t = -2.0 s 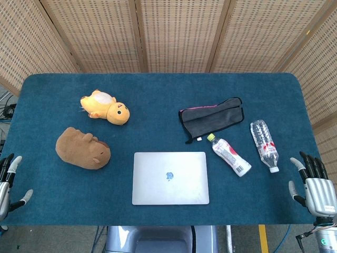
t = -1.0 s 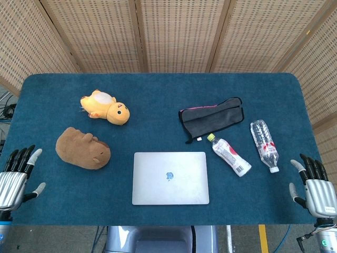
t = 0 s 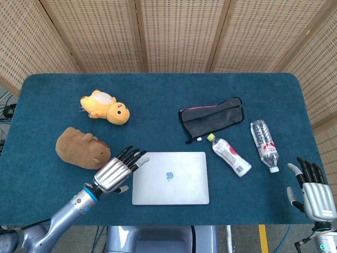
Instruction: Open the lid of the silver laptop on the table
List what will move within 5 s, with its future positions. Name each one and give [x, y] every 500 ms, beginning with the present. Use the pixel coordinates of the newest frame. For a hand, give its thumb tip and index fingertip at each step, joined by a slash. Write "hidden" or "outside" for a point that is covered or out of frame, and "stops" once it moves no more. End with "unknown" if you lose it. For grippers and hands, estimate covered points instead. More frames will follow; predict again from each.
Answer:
silver laptop: [170, 178] [170, 178] [170, 178] [170, 178] [171, 178] [172, 175] [173, 170] [173, 167] stops
left robot hand: [127, 188]/[148, 159] [154, 199]/[175, 176] [169, 205]/[192, 185] [175, 205]/[197, 185] [176, 204]/[198, 184] [177, 201]/[199, 183] [178, 195]/[199, 179] [178, 186]/[201, 170] [176, 181]/[200, 165] [177, 179]/[200, 164] [177, 178]/[200, 163]
right robot hand: [289, 188]/[289, 164] [290, 189]/[290, 165] [293, 190]/[293, 166] [296, 190]/[296, 166] [298, 190]/[298, 166] [298, 190]/[298, 166] [291, 192]/[290, 169] [266, 200]/[259, 181] [237, 207]/[227, 191] [223, 207]/[211, 191] [216, 207]/[203, 189]

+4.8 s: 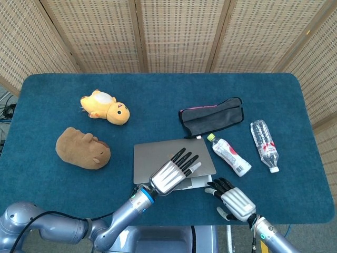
silver laptop: [172, 165] [172, 164] [172, 164] [172, 164] [172, 163] [172, 163] [172, 160] [171, 150] [170, 148] stops
left robot hand: [177, 179]/[201, 163] [176, 177]/[200, 162] [176, 177]/[200, 161] [176, 174]/[199, 159] [174, 168]/[196, 150] [169, 151]/[189, 131] [161, 132]/[177, 111] [146, 118]/[159, 96] [143, 121]/[156, 96] [137, 126]/[150, 98] [102, 144]/[110, 113]
right robot hand: [218, 208]/[205, 190] [213, 207]/[200, 188] [205, 208]/[191, 189] [204, 209]/[190, 191] [204, 210]/[190, 192] [204, 210]/[190, 192] [204, 210]/[190, 192] [204, 210]/[190, 192] [203, 209]/[189, 190] [203, 205]/[188, 186] [223, 191]/[211, 170]

